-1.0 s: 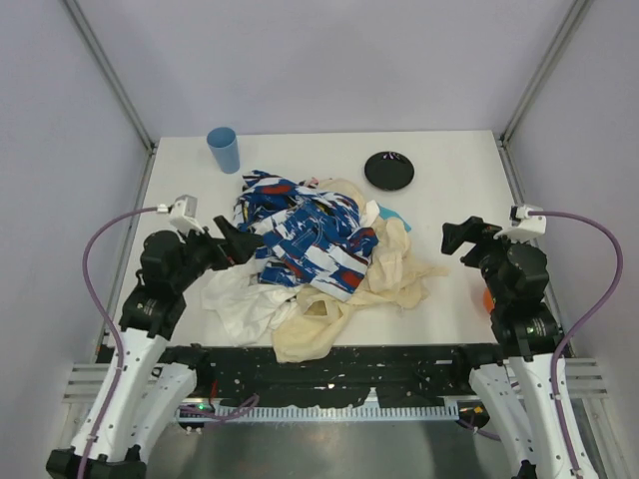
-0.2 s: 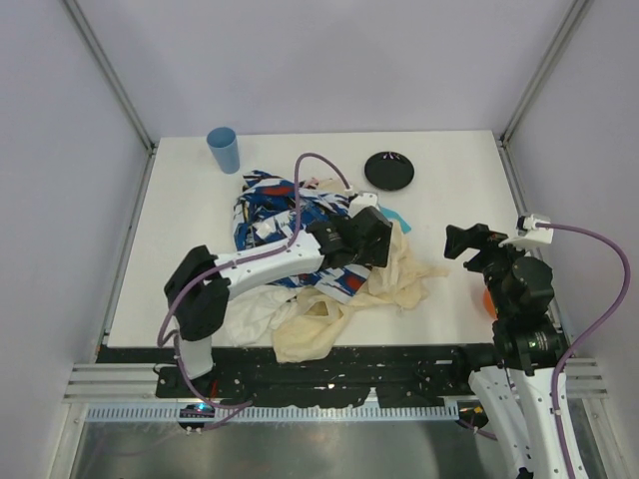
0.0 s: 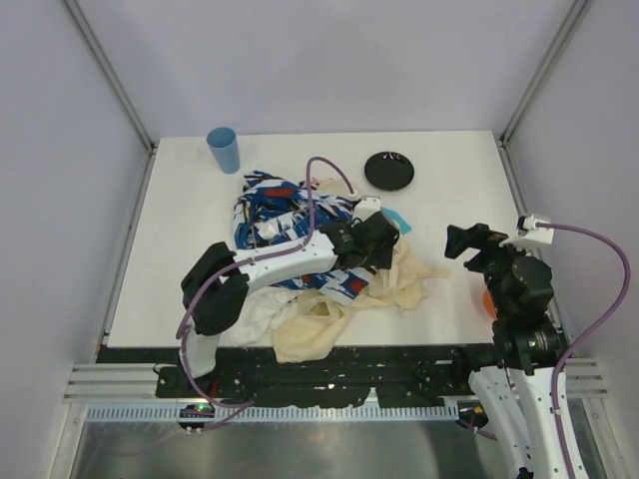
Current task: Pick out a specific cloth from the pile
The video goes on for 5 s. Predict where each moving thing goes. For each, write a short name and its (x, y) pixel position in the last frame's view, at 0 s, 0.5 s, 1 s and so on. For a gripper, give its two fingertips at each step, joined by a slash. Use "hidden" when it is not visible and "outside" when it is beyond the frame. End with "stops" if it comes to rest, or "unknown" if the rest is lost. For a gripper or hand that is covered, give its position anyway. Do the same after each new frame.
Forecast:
teal cloth: (377, 227) (377, 227) (377, 227) (377, 228) (369, 232) (361, 234) (361, 234) (370, 219) (394, 192) (439, 174) (540, 168)
cream cloth: (357, 275) (354, 277) (354, 277) (343, 279) (321, 268) (305, 264) stops
blue, white and red patterned cloth: (302, 235) (302, 235) (302, 235) (297, 234) (259, 220) (241, 217) stops
white cloth: (250, 299) (248, 294) (248, 294) (241, 293) (219, 293) (215, 296) stops
pink patterned cloth: (337, 220) (337, 220) (337, 220) (337, 220) (338, 224) (342, 226) (342, 226) (345, 226) (350, 226) (353, 225) (354, 224)
left gripper: (388, 242)/(382, 268) (413, 256)/(400, 281) (415, 267)/(404, 285) (391, 274)/(386, 282) (310, 248)/(306, 256) (271, 244)/(269, 253) stops
right gripper: (447, 255)/(466, 265) (448, 254)/(466, 265) (449, 254)/(467, 264) (449, 253)/(467, 264) (434, 251)/(453, 261) (392, 233)/(416, 243) (363, 221)/(381, 226) (391, 204)/(397, 208) (436, 161)/(440, 166) (507, 113)/(511, 120) (553, 83)/(559, 88)

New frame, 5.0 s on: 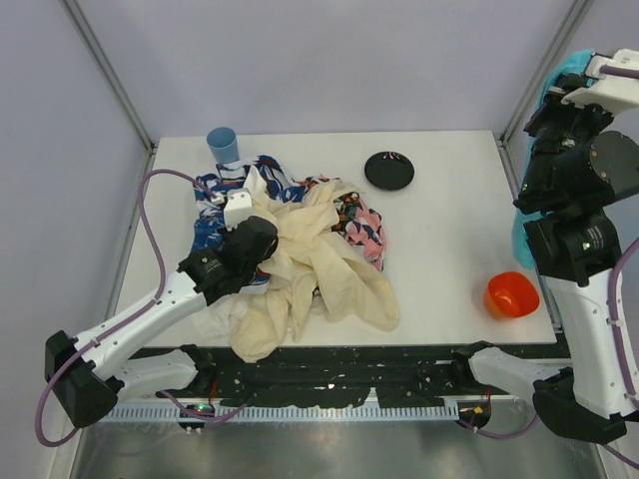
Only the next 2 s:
teal cloth: (544, 165) (482, 202) (446, 195) (430, 212) (428, 218)
cream cloth: (308, 267) (317, 275) (321, 276) stops
left gripper: (273, 246)/(270, 255) (281, 215)/(284, 253) (278, 209)/(282, 256) (267, 218)/(274, 266) (261, 219)/(271, 265)
right gripper: (555, 82)/(561, 87) (527, 104)/(532, 109) (493, 124)/(498, 128) (442, 184)/(450, 189) (426, 190)/(448, 200)

